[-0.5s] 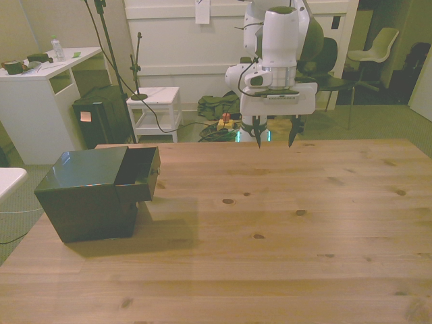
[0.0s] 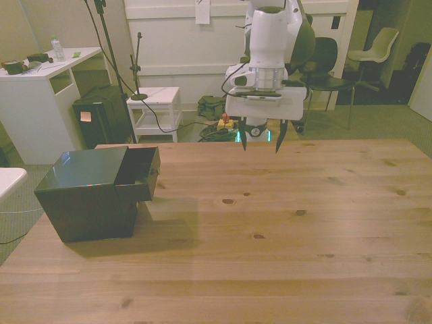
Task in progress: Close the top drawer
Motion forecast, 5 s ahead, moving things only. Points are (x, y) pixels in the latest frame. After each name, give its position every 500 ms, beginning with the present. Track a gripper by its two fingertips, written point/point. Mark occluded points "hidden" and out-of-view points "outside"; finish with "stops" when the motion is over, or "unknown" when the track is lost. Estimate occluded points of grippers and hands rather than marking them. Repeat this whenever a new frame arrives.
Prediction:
black top drawer: (121, 174) (121, 174) (121, 174) (121, 174) (121, 174) (121, 174) (121, 174) (112, 174) (100, 174) (92, 174) (90, 174)
gripper: (245, 148)/(273, 150) (192, 159)/(216, 167) (185, 169)/(209, 179) (186, 169)/(204, 178) (188, 171)/(194, 175) (184, 171)/(184, 171) (167, 167)/(167, 167) (154, 163)/(154, 163) (140, 160)/(140, 160) (135, 160)/(135, 160) (133, 161)/(133, 161)

